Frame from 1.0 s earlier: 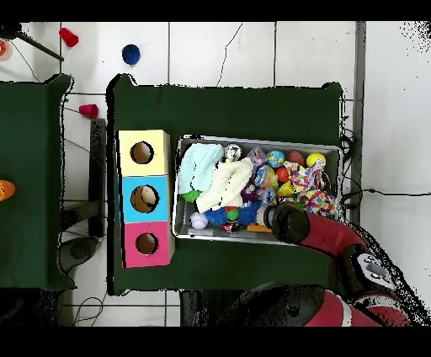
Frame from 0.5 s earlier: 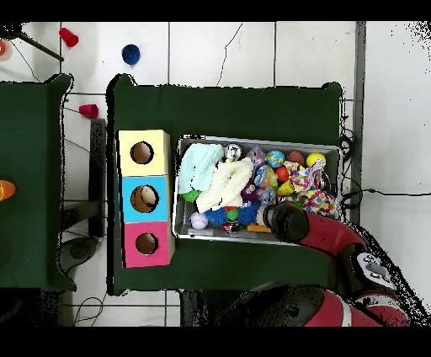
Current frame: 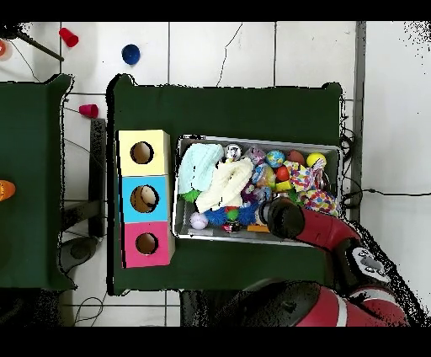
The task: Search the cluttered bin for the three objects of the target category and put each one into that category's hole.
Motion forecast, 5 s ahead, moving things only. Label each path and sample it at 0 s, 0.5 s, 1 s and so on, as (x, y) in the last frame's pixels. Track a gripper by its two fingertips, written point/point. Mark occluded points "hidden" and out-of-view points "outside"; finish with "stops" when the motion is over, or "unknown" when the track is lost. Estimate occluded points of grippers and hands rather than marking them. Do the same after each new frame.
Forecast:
robot gripper: (262, 192)/(258, 207) (261, 191)/(257, 206) (261, 191)/(257, 205) (259, 189)/(255, 203) (255, 186)/(251, 201) (253, 185)/(249, 200) (251, 185)/(246, 199) (248, 191)/(244, 204) (232, 196)/(228, 210) (197, 205)/(194, 219) (158, 220)/(157, 233)

